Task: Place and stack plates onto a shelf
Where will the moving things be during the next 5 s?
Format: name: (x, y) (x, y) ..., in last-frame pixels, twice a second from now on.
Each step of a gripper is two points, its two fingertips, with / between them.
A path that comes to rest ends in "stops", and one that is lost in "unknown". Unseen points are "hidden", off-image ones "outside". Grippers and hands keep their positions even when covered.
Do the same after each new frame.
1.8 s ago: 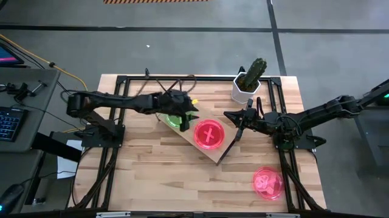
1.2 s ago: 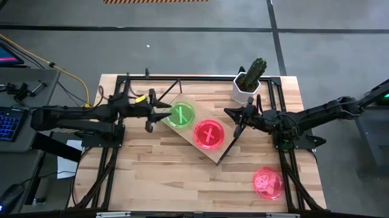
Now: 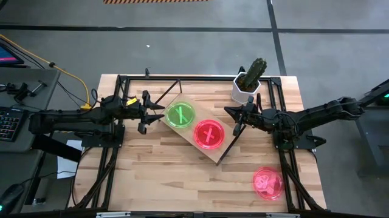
pink translucent plate: (268, 183) (268, 183) (268, 183) (268, 183) (268, 183) (268, 183) (268, 183) (268, 183) (269, 181) (265, 179) (248, 183)
robot's right gripper: (224, 108)/(224, 108) (223, 150)/(223, 150) (238, 168)/(238, 168) (258, 169)/(258, 169) (254, 175)/(254, 174) (250, 176)/(252, 176) (250, 179)/(256, 178) (250, 180)/(256, 180) (254, 179)/(256, 178) (255, 179)/(255, 179) (240, 190)/(240, 190)

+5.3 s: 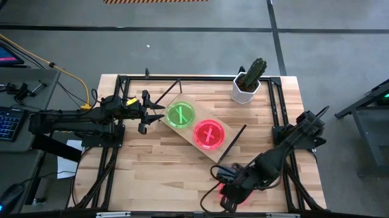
pink translucent plate: (235, 190) (233, 188) (233, 188) (233, 188) (233, 188) (233, 188) (233, 189) (229, 194) (220, 192) (208, 184) (197, 168)
robot's right gripper: (223, 193)/(223, 193) (224, 185)/(224, 185) (248, 177)/(248, 177) (244, 174)/(244, 174) (239, 172)/(243, 170) (237, 174)/(240, 171) (236, 178)/(238, 175) (238, 180)/(238, 180) (234, 187)/(234, 187) (224, 185)/(224, 185) (208, 153)/(208, 153)

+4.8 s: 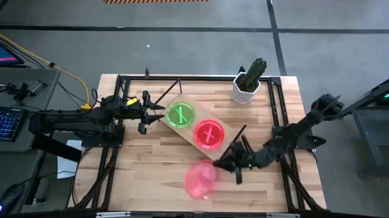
pink translucent plate: (201, 180) (204, 133) (209, 130) (209, 133) stops
robot's left gripper: (165, 109)/(165, 115) (165, 109)/(165, 115) (165, 109)/(165, 115) (165, 109)/(165, 115) (166, 109)/(165, 116) (164, 117)/(164, 118) (158, 129)/(158, 129) (157, 132)/(157, 132) (158, 132)/(158, 132) (158, 133)/(158, 133) (158, 136)/(158, 136)
robot's right gripper: (215, 166)/(215, 166) (208, 122)/(208, 122) (212, 113)/(212, 113) (211, 118)/(211, 118) (207, 114)/(207, 114) (221, 114)/(221, 114) (231, 119)/(231, 119) (238, 122)/(238, 122) (239, 122)/(239, 122) (244, 123)/(244, 123) (244, 126)/(244, 126)

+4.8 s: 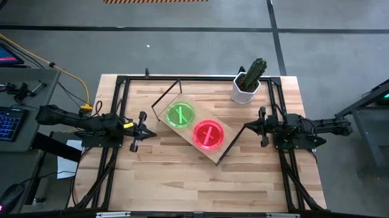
robot's left gripper: (157, 135)/(157, 135) (158, 129)/(158, 129) (159, 129)/(159, 129) (152, 126)/(152, 126) (153, 130)/(153, 130) stops

